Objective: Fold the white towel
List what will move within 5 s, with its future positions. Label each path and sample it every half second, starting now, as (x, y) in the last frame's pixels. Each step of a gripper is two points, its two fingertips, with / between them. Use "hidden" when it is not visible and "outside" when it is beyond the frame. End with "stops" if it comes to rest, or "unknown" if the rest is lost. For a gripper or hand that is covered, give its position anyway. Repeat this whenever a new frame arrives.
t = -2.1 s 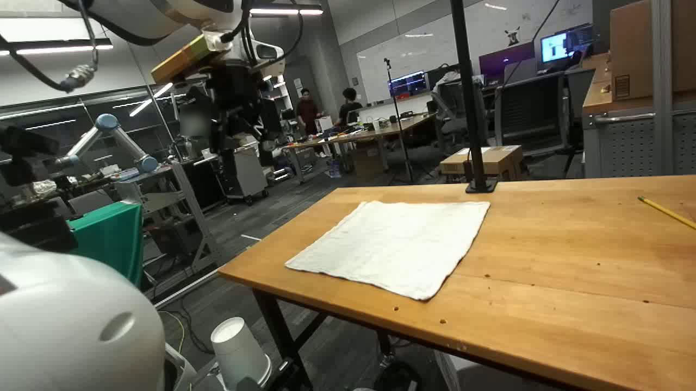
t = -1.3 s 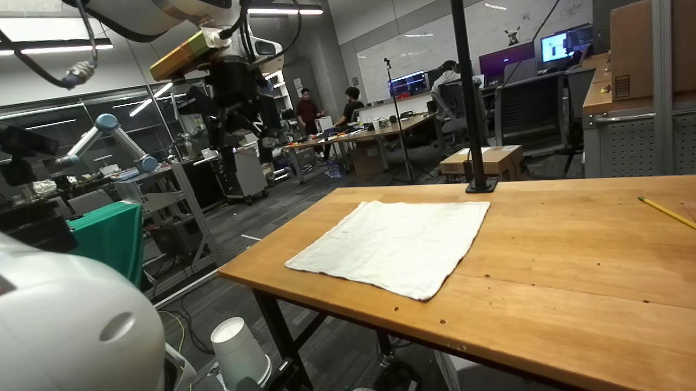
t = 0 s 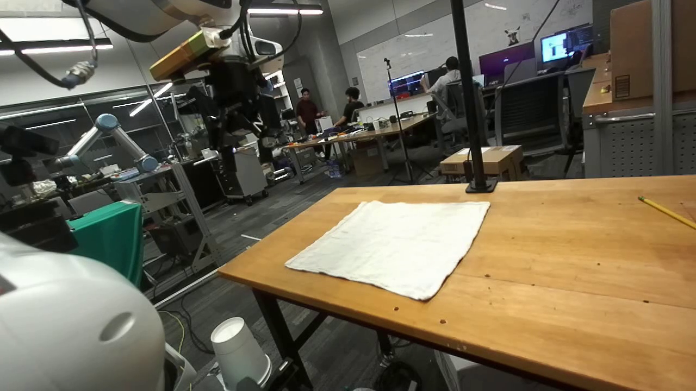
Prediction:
gripper: (269, 162)/(234, 172) (269, 162)/(234, 172) (271, 165)/(236, 175) (310, 164)/(273, 180) (346, 169)/(306, 182) (395, 195)/(346, 204) (415, 204)/(369, 214) (422, 232)/(377, 234) (428, 231)/(386, 229) (432, 233)/(392, 230) (430, 281)/(391, 268)

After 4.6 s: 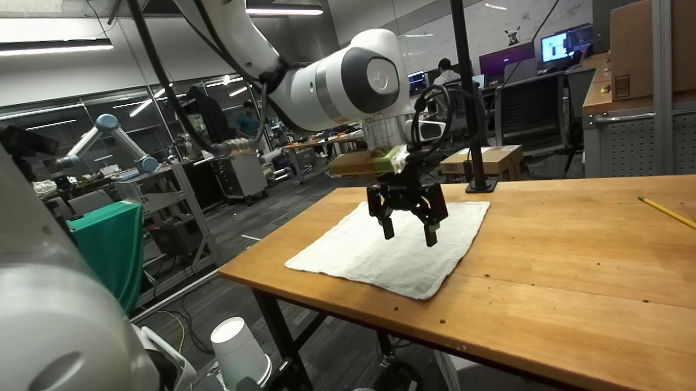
white towel: (395, 245) (395, 245) (395, 245) (395, 245) (395, 245) (393, 244) (390, 240) (384, 233) (383, 225) stops
gripper: (432, 243)/(392, 238) (429, 285)/(390, 271) (431, 278)/(393, 264) (439, 280)/(401, 268) (440, 293)/(404, 281) (426, 285)/(412, 281) (415, 273)/(415, 273) (411, 229)/(411, 229) (396, 193)/(395, 193) (374, 182)/(373, 182) (367, 183)/(366, 183)

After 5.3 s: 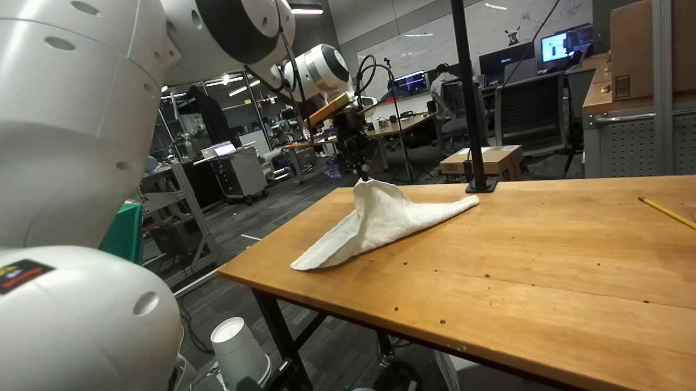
gripper: (366, 181)/(366, 181) (356, 172)/(356, 172) (349, 172)/(348, 172) (356, 165)/(356, 165) (360, 182)/(360, 182) (357, 190)/(357, 190) (342, 183)/(342, 183) (347, 195)/(347, 195) (359, 192)/(354, 193) (374, 172)/(356, 176) (385, 144)/(363, 150)

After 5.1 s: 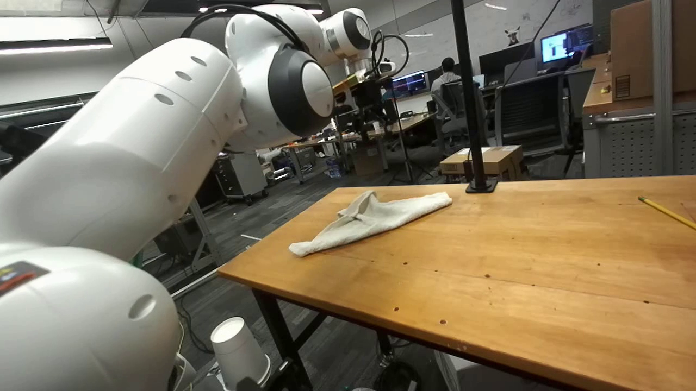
gripper: (390, 141)/(369, 147) (426, 135)/(402, 140) (448, 141)/(422, 145) (449, 160)/(423, 163) (446, 182)/(420, 184) (438, 190)/(412, 192) (430, 191)/(404, 191) (442, 189)/(416, 188) (438, 198)/(412, 197) (439, 209)/(415, 208) (430, 210)/(421, 209)

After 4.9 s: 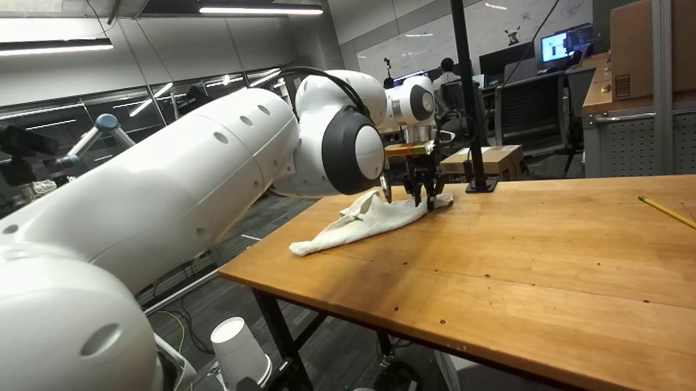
white towel: (372, 219) (375, 215) (380, 209) (377, 199) (376, 197) (377, 197) (380, 198) (384, 202) (384, 206) (382, 209) (379, 213)
gripper: (432, 210)/(420, 209) (426, 202)/(425, 202) (414, 165)/(413, 165) (389, 144)/(388, 144) (383, 142)/(382, 142) (381, 141)/(380, 141) (384, 145)/(383, 145) (391, 153)/(390, 153) (390, 165)/(389, 165) (389, 179)/(388, 179) (384, 192)/(383, 192)

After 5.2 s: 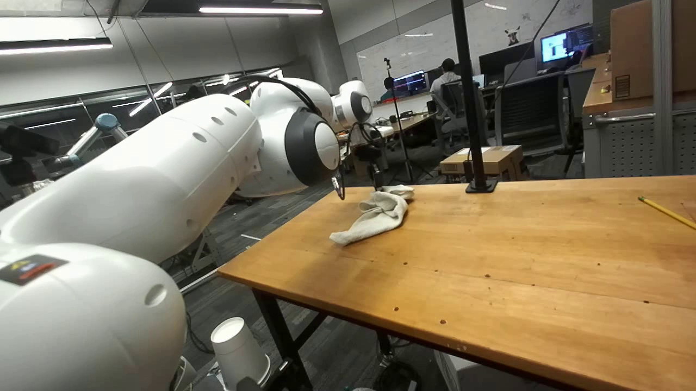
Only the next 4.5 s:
gripper: (382, 198)/(382, 197) (380, 205)/(379, 203) (380, 205)/(376, 199) (382, 200)/(376, 196) (380, 189)/(374, 185) (378, 179)/(371, 176) (373, 176)/(366, 174) (363, 181)/(356, 178) (356, 183)/(352, 179) (355, 183)/(356, 178)

